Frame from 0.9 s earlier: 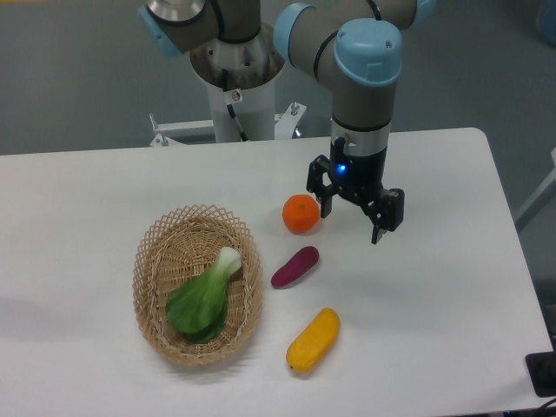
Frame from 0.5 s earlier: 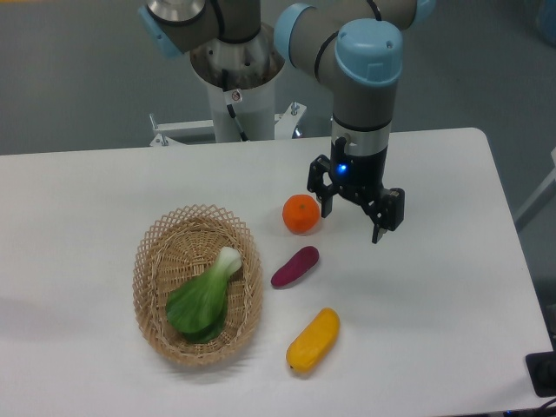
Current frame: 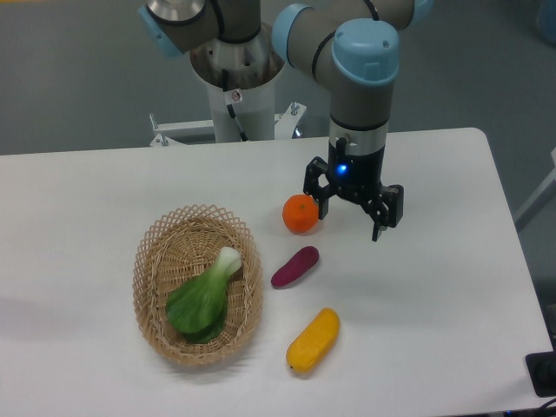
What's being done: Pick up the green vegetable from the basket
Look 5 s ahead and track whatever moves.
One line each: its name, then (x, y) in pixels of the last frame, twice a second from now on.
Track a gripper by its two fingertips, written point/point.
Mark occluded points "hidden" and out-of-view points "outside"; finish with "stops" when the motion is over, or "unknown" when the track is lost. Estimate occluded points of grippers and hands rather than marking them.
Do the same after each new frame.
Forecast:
gripper: (370, 237)/(320, 217) (344, 244)/(294, 226) (267, 255)/(222, 236) (230, 265)/(190, 243) (237, 270)/(198, 249) (241, 272)/(203, 251) (235, 274)/(198, 252) (231, 274)/(205, 259) (227, 275)/(209, 264) (228, 276)/(211, 266) (233, 274)/(217, 265)

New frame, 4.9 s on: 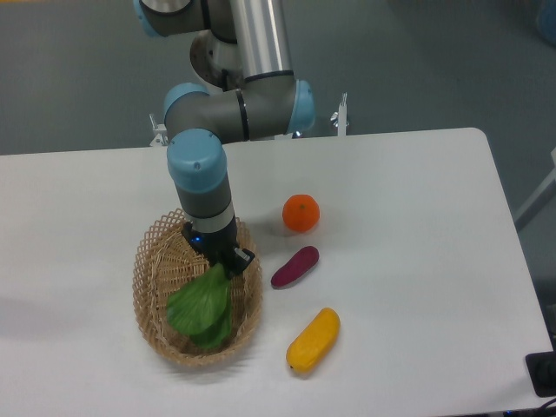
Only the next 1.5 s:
green bok choy: (204, 301) (236, 303) (301, 290) (367, 276)
gripper: (232, 275)/(215, 266) (264, 275)/(246, 267) (340, 269)/(320, 261) (393, 250)/(373, 240)

